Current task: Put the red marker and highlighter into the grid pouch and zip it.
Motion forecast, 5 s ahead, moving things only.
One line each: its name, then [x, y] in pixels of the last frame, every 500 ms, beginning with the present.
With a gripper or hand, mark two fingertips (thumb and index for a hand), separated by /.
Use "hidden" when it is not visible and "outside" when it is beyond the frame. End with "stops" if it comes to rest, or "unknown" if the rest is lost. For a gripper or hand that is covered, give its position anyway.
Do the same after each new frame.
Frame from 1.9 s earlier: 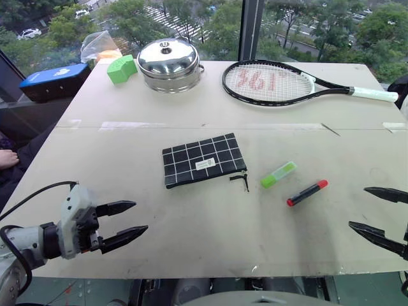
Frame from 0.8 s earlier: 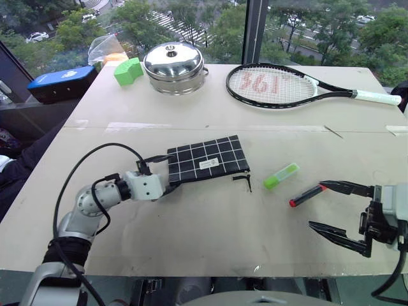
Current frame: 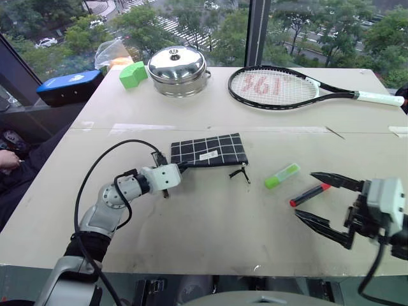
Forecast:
black grid pouch: [209, 152] [219, 141] [223, 139] [227, 138] [235, 143] [240, 142] [241, 140] [240, 139] [237, 137] [234, 136] [229, 139]
left gripper: [188, 163]/[188, 166] [198, 152]/[201, 157] [205, 152]/[207, 158] [206, 151]/[209, 157] [214, 146]/[216, 151] [217, 144]/[220, 149] [216, 144]/[219, 150] [215, 143]/[219, 150] [215, 142]/[218, 149] [215, 142]/[218, 149] [209, 141]/[212, 148]
right gripper: [310, 173]/[295, 210] [268, 157]/[245, 162] [261, 142]/[247, 147] [258, 141]/[253, 144] [236, 151]/[233, 153] [218, 155]/[216, 157] [239, 148]/[232, 151] [258, 139]/[250, 147] [261, 134]/[250, 151] [263, 129]/[249, 156] [296, 171]/[299, 204]
human hand: [15, 154]/[20, 161] [11, 155]/[15, 161] [9, 158]/[12, 164] [9, 158]/[12, 164] [9, 159]/[11, 165] [5, 160]/[8, 167] [4, 162]/[7, 169] [5, 161]/[8, 168] [7, 159]/[10, 166] stops

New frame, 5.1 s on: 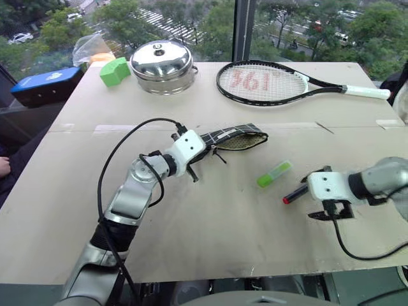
red and black marker: [303, 192] [285, 171] [266, 149] hidden hidden hidden hidden hidden hidden hidden hidden
green highlighter: [275, 174] [275, 174] [275, 174] [275, 174] [275, 174] [271, 167] [263, 155] [255, 149] hidden [237, 149] [235, 150]
left gripper: [208, 142]/[212, 149] [212, 145]/[215, 153] [215, 149]/[218, 157] [216, 148]/[219, 155] [214, 146]/[218, 154] [210, 147]/[214, 155] [210, 148]/[213, 157] [214, 149]/[217, 157] [216, 148]/[219, 156] [212, 150]/[215, 156] [210, 150]/[213, 157]
right gripper: [300, 182]/[307, 215] [277, 164]/[280, 183] [253, 147]/[253, 152] [252, 142]/[249, 156] [257, 140]/[251, 165] [263, 155]/[264, 175] [255, 148]/[256, 160] [241, 144]/[241, 151] [230, 146]/[226, 156] [235, 152]/[222, 170] [226, 158]/[210, 173]

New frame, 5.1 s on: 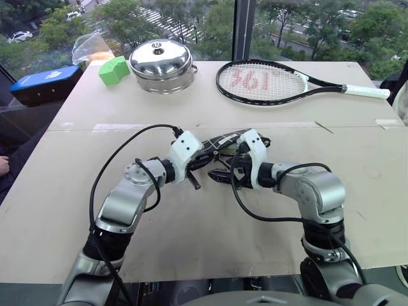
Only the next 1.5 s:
black grid pouch: [231, 144] [228, 145] [235, 146] [242, 148]
left gripper: [210, 150]/[213, 157] [207, 153]/[210, 159] [214, 156]/[217, 162] [219, 159]/[222, 164]
right gripper: [224, 159]/[207, 173] [211, 157]/[208, 160] [249, 152]/[246, 155] [284, 150]/[282, 153]
human hand: [7, 157]/[10, 164] [3, 160]/[4, 168] stops

